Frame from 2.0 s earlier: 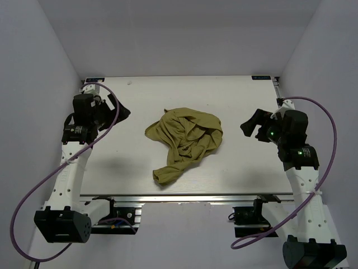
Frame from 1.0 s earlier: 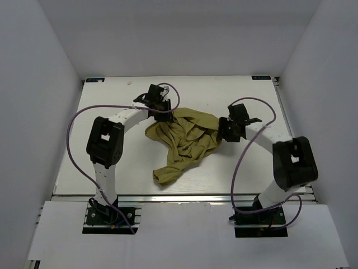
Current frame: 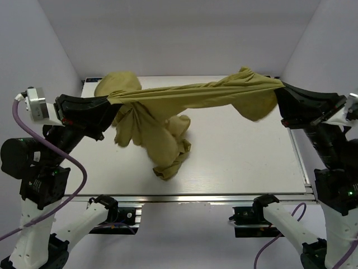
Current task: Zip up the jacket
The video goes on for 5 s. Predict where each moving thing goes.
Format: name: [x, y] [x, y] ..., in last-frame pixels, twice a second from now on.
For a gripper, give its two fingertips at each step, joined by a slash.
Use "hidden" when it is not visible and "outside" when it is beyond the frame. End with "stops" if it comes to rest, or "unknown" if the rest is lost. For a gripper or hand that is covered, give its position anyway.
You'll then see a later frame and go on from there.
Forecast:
olive green hooded jacket: [173, 111] [173, 127] [191, 149] [191, 149] [191, 149] [190, 147] [185, 133] [187, 117] [184, 130] [176, 150] [178, 143]
robot's left gripper: [123, 91]/[123, 91] [178, 83]/[178, 83] [198, 122]/[211, 126] [121, 123]/[136, 114] [123, 135]/[135, 127] [137, 130]/[137, 130] [148, 94]/[148, 94] [109, 69]/[109, 69] [72, 54]/[72, 54] [140, 34]/[140, 34] [152, 63]/[152, 63]
robot's right gripper: [274, 77]/[274, 77] [252, 79]/[252, 79] [262, 106]/[279, 112] [193, 119]/[207, 109] [168, 132]/[177, 120] [180, 118]/[180, 118] [202, 84]/[202, 84] [256, 81]/[256, 81] [300, 75]/[300, 75] [246, 61]/[246, 61] [229, 76]/[229, 76]

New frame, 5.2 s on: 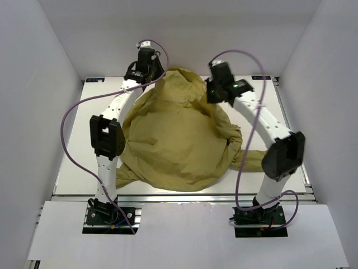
olive green hooded jacket: [179, 141] [180, 141] [180, 141] [180, 141] [186, 131] stops
robot's left gripper: [157, 74]/[163, 72] [140, 109]/[156, 104] [147, 132]/[162, 127] [157, 135]/[171, 130] [164, 122]/[177, 117] [160, 127]/[173, 123] [145, 128]/[160, 121] [120, 147]/[134, 136] [118, 151]/[130, 139] [112, 141]/[123, 127] [109, 140]/[120, 126]
robot's right gripper: [209, 100]/[209, 100] [197, 133]/[213, 130] [238, 123]/[252, 130] [236, 128]/[240, 131] [242, 105]/[242, 105] [227, 118]/[227, 118] [200, 168]/[208, 163] [217, 146]/[234, 147] [218, 152]/[228, 156] [217, 139]/[217, 139] [189, 182]/[197, 169]

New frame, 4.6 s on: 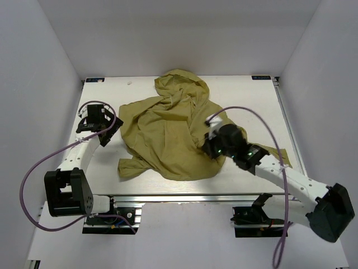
olive green hooded jacket: [185, 133] [185, 134] [185, 134] [184, 134] [191, 137] stops
robot's left gripper: [109, 139]/[120, 125] [110, 141]/[121, 128] [113, 128]/[123, 119] [120, 118]/[120, 118] [156, 133]/[156, 133] [151, 167]/[170, 172] [161, 146]/[175, 145] [171, 161]/[171, 161] [171, 184]/[174, 185] [158, 161]/[175, 159] [161, 152]/[178, 150]
robot's right gripper: [201, 149]/[201, 149] [189, 179]/[199, 164] [194, 165]/[207, 155] [196, 163]/[210, 154] [204, 161]/[220, 155] [208, 164]/[223, 160] [204, 169]/[219, 165] [204, 169]/[219, 167] [208, 166]/[223, 164] [220, 155]/[224, 155] [221, 140]/[238, 141]

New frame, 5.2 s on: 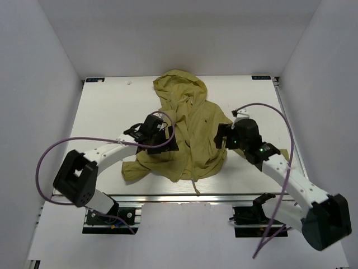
robot's left gripper: [162, 151]/[177, 149] [155, 158]/[171, 155] [153, 158]/[169, 156] [153, 159]/[169, 156] [156, 162]/[171, 161] [164, 178]/[178, 180] [166, 177]/[177, 180] [170, 178]/[175, 179] [172, 179]/[172, 179] [185, 159]/[185, 159] [184, 144]/[184, 144]
robot's right gripper: [214, 140]/[231, 138] [187, 179]/[200, 171] [187, 176]/[198, 172] [192, 177]/[196, 176] [194, 176]/[194, 176] [201, 172]/[201, 172] [205, 175]/[205, 175] [206, 176]/[206, 176] [206, 176]/[206, 176] [200, 167]/[200, 167] [194, 153]/[194, 153]

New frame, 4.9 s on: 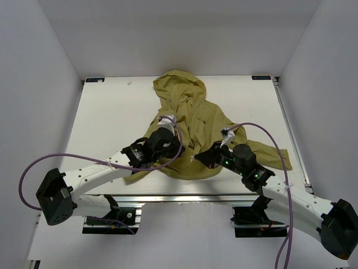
robot's left gripper: [184, 148]/[184, 148] [186, 139]/[186, 139] [186, 139]/[186, 139] [186, 140]/[186, 140] [186, 140]/[186, 140] [187, 141]/[187, 141] [186, 141]/[186, 141] [186, 142]/[186, 142] [186, 142]/[186, 142] [188, 144]/[188, 144] [188, 151]/[188, 151]
robot's right gripper: [195, 155]/[195, 155] [193, 151]/[193, 151] [192, 143]/[192, 143] [191, 141]/[191, 141] [192, 142]/[192, 142] [192, 142]/[192, 142] [192, 143]/[192, 143] [192, 143]/[192, 143] [193, 142]/[193, 142] [193, 142]/[193, 142] [190, 141]/[190, 141]

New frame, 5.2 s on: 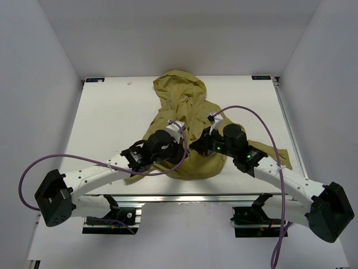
robot's left gripper: [187, 155]/[187, 155] [185, 165]/[185, 165] [186, 167]/[186, 167] [188, 168]/[188, 168] [188, 169]/[188, 169] [187, 170]/[187, 170] [184, 175]/[184, 175] [184, 176]/[184, 176] [185, 176]/[185, 176] [164, 188]/[173, 190] [161, 144]/[177, 154]
robot's right gripper: [190, 145]/[190, 145] [188, 156]/[190, 156] [189, 157]/[196, 154] [189, 184]/[198, 179] [187, 180]/[195, 176] [188, 176]/[188, 176] [187, 174]/[187, 174] [190, 168]/[190, 168] [191, 162]/[191, 162] [189, 150]/[189, 150] [187, 150]/[187, 150]

